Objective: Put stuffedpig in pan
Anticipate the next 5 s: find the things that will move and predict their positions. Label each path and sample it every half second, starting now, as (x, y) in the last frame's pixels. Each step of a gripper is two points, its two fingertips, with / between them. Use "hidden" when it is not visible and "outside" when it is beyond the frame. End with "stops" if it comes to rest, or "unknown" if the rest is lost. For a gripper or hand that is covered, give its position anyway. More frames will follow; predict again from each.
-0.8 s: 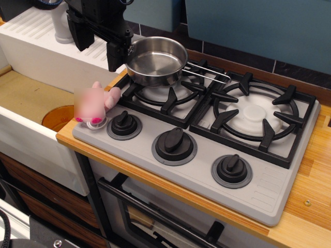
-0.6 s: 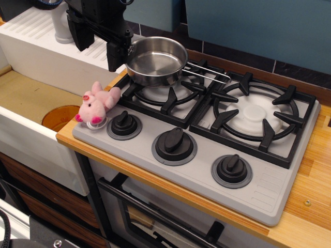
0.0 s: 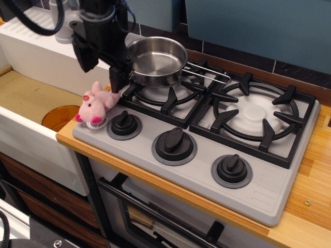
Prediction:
pink stuffed pig: (97, 103) (97, 103) (97, 103) (97, 102) (92, 85) (86, 40) (114, 8) (147, 23) (159, 29) (162, 47) (162, 64)
black robot gripper: (88, 70)/(117, 91) (83, 86)/(110, 107) (84, 93)/(107, 111) (86, 101)/(104, 115) (82, 90)/(98, 102) (79, 47)/(96, 59) (110, 16)/(125, 27) (139, 31)/(155, 42) (150, 36)/(166, 46) (146, 36)/(167, 51) (135, 32)/(161, 51)

